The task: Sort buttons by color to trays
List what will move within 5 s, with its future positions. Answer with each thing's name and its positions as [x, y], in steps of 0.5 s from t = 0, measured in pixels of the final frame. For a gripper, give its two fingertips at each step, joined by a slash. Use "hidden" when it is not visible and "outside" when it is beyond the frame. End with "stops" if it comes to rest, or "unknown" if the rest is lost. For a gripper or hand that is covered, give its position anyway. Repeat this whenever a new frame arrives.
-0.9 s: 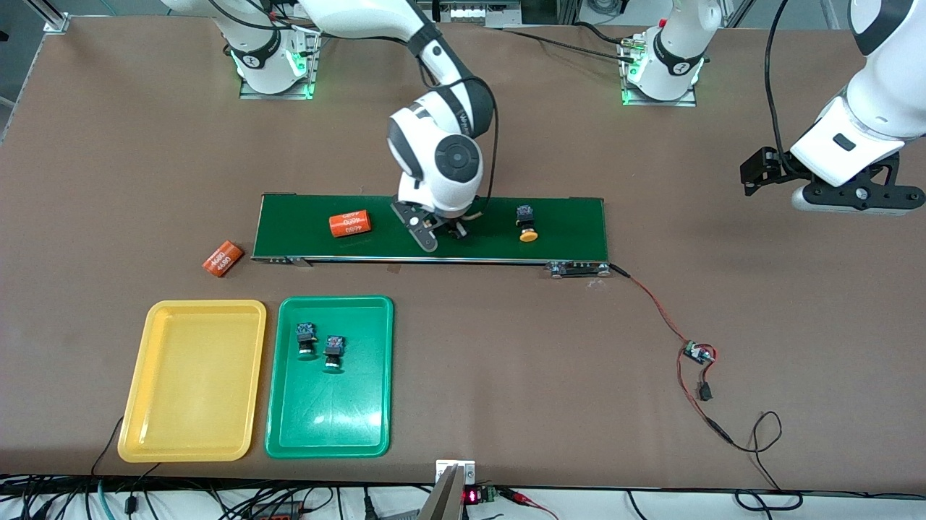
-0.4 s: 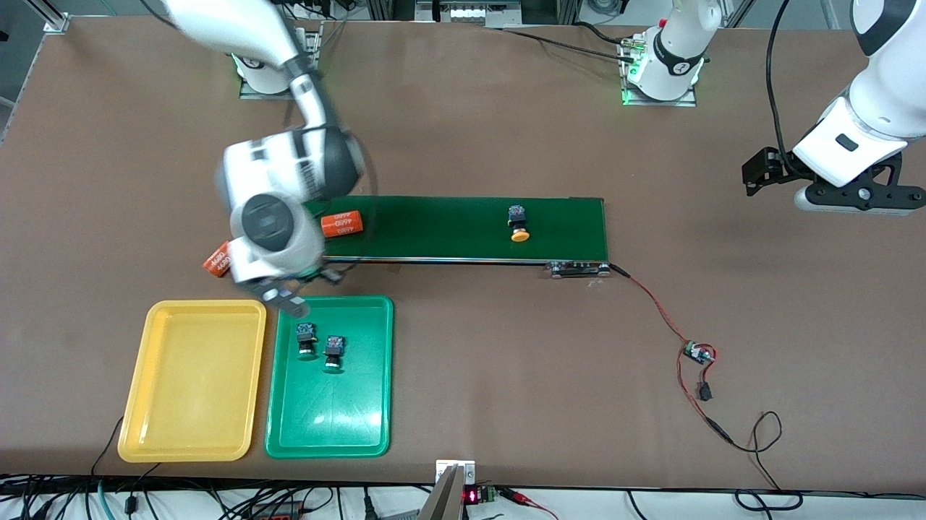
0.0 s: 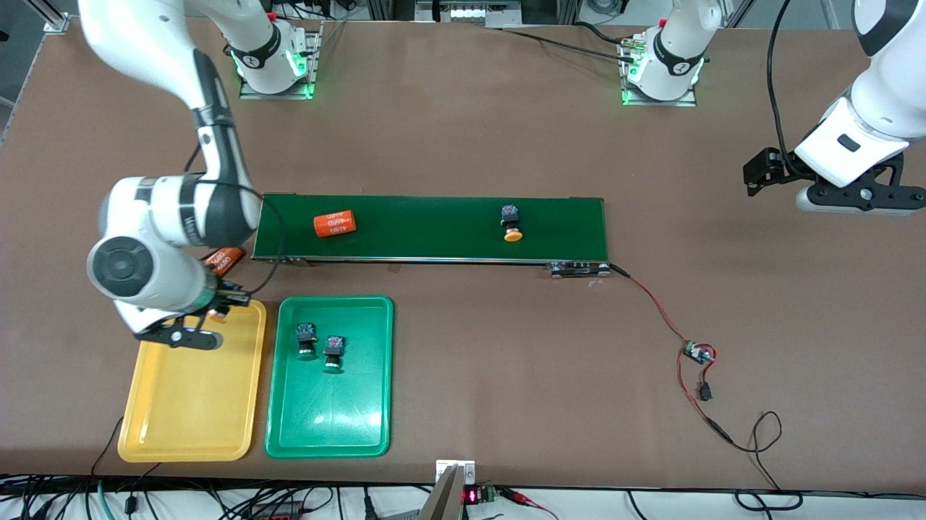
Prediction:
yellow push button with black body: [218, 305] [195, 327] [199, 347] [194, 360] [205, 369] [214, 371] stops
yellow push button with black body: [511, 224] [502, 224] [493, 224] [486, 224] [477, 224] [467, 224] [458, 224] [449, 224] [441, 224] [433, 224] [425, 225]
orange cylinder: [334, 224] [325, 224] [317, 224] [309, 224] [300, 224] [292, 224] [283, 224] [274, 223] [266, 223] [251, 223] [233, 225]
robot's right gripper: [214, 298]/[234, 301] [180, 335]/[201, 333] [192, 354]/[211, 350] [187, 357]/[205, 350] [194, 369]/[212, 360] [199, 373]/[233, 356] [199, 333]/[240, 320] [277, 282]/[319, 279] [369, 231]/[412, 235] [406, 207]/[447, 215] [401, 214]/[440, 222]

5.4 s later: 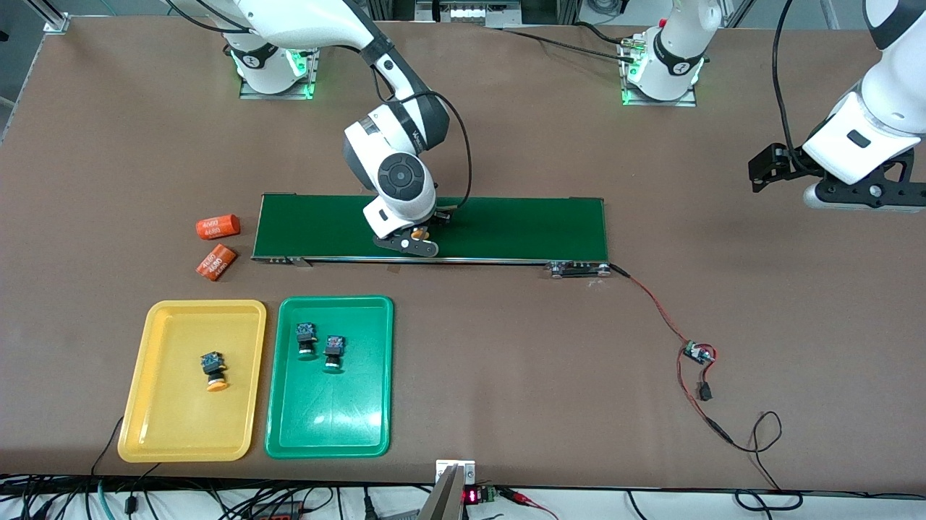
yellow push button with black body: [418, 225] [414, 233] [329, 282] [245, 329] [184, 351] [184, 362] stops
orange cylinder: [217, 227] [217, 209] hidden hidden [216, 186] stops
robot's right gripper: [405, 217]/[433, 223] [408, 224]/[424, 228] [330, 279]/[347, 285] [230, 322]/[249, 324] [166, 348]/[186, 345] [169, 365]/[188, 361] [165, 355]/[205, 346] [129, 306]/[177, 299] [104, 221]/[160, 224] [47, 188]/[105, 195] [47, 188]/[105, 193]

